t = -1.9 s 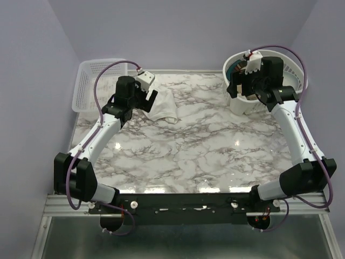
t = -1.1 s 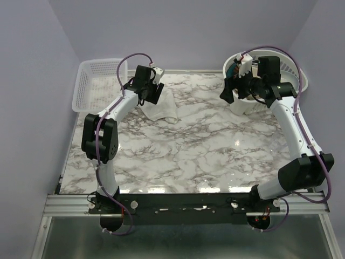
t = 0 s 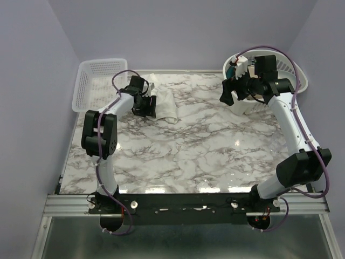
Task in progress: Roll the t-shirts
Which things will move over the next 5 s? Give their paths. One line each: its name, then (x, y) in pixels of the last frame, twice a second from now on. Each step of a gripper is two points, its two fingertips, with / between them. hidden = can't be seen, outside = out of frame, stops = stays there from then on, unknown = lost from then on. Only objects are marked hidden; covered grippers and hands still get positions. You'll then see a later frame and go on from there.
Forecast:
white printed t-shirt: (161, 103) (163, 103) (166, 118) (175, 136) (185, 149) (185, 149) (185, 149) (185, 148) (185, 140) (192, 146) (195, 148)
robot's left gripper: (146, 116)/(155, 117) (155, 116)/(155, 116) (161, 102)/(161, 102) (179, 123)/(180, 124) (140, 106)/(150, 115) (117, 131)/(131, 138) (111, 129)/(127, 134) (110, 125)/(126, 129) (119, 121)/(132, 123) (122, 115)/(135, 116) (123, 116)/(135, 117)
robot's right gripper: (220, 99)/(233, 90) (221, 99)/(234, 89) (216, 100)/(227, 90) (228, 102)/(242, 89) (203, 124)/(209, 108) (176, 121)/(182, 107) (173, 130)/(178, 116) (177, 126)/(178, 124) (196, 113)/(196, 113) (219, 159)/(220, 150) (196, 159)/(196, 150)

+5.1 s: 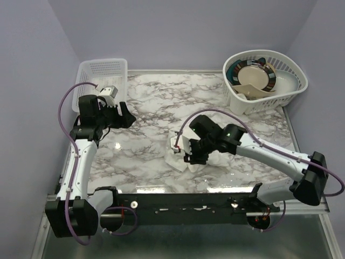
white printed t-shirt: (195, 148) (195, 148) (195, 148) (195, 148) (195, 148) (196, 147) (212, 143) (217, 144) (207, 132) (190, 130) (174, 138)
robot's left gripper: (123, 117)/(135, 118) (118, 116)/(131, 117) (117, 118)/(130, 119) (117, 118)/(130, 119) (117, 117)/(130, 118) (126, 118)/(138, 120) (148, 124)/(157, 127) (172, 133)/(178, 137) (177, 126)/(177, 126) (157, 97)/(157, 97) (153, 136)/(158, 143)
robot's right gripper: (190, 163)/(189, 154) (174, 162)/(174, 154) (175, 159)/(176, 150) (176, 154)/(176, 150) (182, 149)/(182, 149) (209, 130)/(209, 130) (248, 109)/(248, 109) (254, 111)/(254, 111) (237, 107)/(237, 107) (234, 58)/(234, 58) (228, 139)/(228, 139)

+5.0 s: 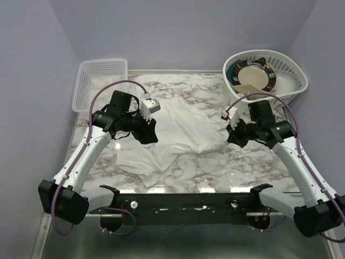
white printed t-shirt: (172, 138) (172, 138) (172, 138) (172, 138) (172, 138) (172, 138) (172, 138) (170, 135) (162, 123) (195, 99) (201, 123)
robot's left gripper: (152, 134)/(158, 140) (131, 132)/(136, 138) (116, 141)/(120, 147) (116, 147)/(119, 152) (117, 148)/(119, 154) (117, 149)/(120, 154) (124, 151)/(125, 152) (127, 135)/(127, 135) (105, 101)/(105, 101) (71, 74)/(71, 74) (41, 92)/(41, 92)
robot's right gripper: (228, 140)/(228, 140) (227, 138)/(227, 138) (225, 137)/(225, 137) (225, 136)/(225, 136) (225, 134)/(225, 134) (225, 134)/(225, 134) (225, 131)/(225, 131) (229, 108)/(229, 108) (250, 66)/(250, 66) (291, 37)/(291, 37) outside

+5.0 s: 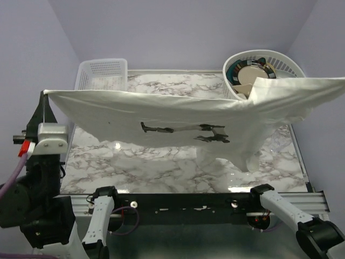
white printed t-shirt: (202, 119) (183, 178) (183, 180) (182, 171) (179, 150) (178, 149) (177, 150) (172, 153) (177, 140) (180, 135) (189, 152)
robot's left gripper: (44, 90)/(44, 90) outside (101, 95)/(101, 95) (124, 126)/(124, 126) (117, 107)/(117, 107) (110, 105)/(110, 105) (104, 109)/(104, 109) (91, 108)/(91, 108) (92, 105)/(92, 105) (67, 96)/(67, 96) (25, 130)/(25, 130)
robot's right gripper: outside outside (265, 74)/(265, 74) (222, 96)/(222, 96) (220, 74)/(220, 74) (223, 87)/(223, 87) (215, 92)/(215, 92) (198, 94)/(198, 94) (223, 61)/(223, 61) (283, 66)/(283, 66) outside

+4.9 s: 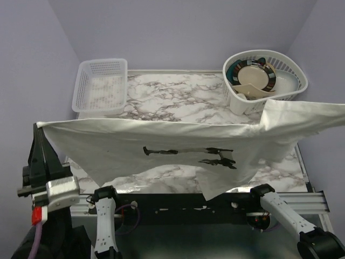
white printed t-shirt: (189, 147) (191, 174) (175, 175) (177, 173) (176, 169) (175, 163) (175, 161) (175, 162) (175, 168) (175, 173) (176, 176)
robot's left gripper: (36, 122)/(36, 122) (2, 110)/(2, 110) (111, 124)/(111, 124) (115, 132)/(115, 132) (107, 119)/(107, 119) (104, 113)/(104, 113) (103, 113)/(103, 113) (106, 116)/(106, 116) (103, 129)/(103, 129) (102, 139)/(102, 139) (103, 149)/(103, 149)
robot's right gripper: outside outside (230, 101)/(230, 101) (219, 99)/(219, 99) (215, 97)/(215, 97) (220, 89)/(220, 89) (221, 92)/(221, 92) (225, 96)/(225, 96) (232, 125)/(232, 125) (235, 144)/(235, 144) (235, 161)/(235, 161)

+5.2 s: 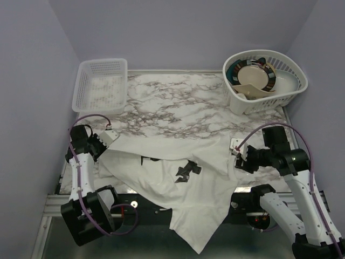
white printed t-shirt: (176, 176) (176, 176) (175, 175) (174, 174) (174, 173) (174, 172) (174, 172) stops
robot's left gripper: (97, 150)/(98, 151) (97, 134)/(101, 139) (113, 140)/(113, 140) (111, 143)/(111, 143) (104, 143)/(104, 143) (100, 137)/(104, 140) (99, 139)/(105, 142) (100, 140)/(105, 143) (100, 141)/(105, 145) (97, 141)/(103, 145) (92, 135)/(101, 136)
robot's right gripper: (235, 166)/(237, 157) (223, 142)/(225, 135) (224, 133)/(225, 129) (227, 136)/(227, 133) (223, 127)/(223, 124) (220, 121)/(223, 113) (219, 127)/(221, 118) (219, 127)/(221, 118) (220, 132)/(221, 124) (222, 129)/(222, 129) (221, 124)/(221, 124)

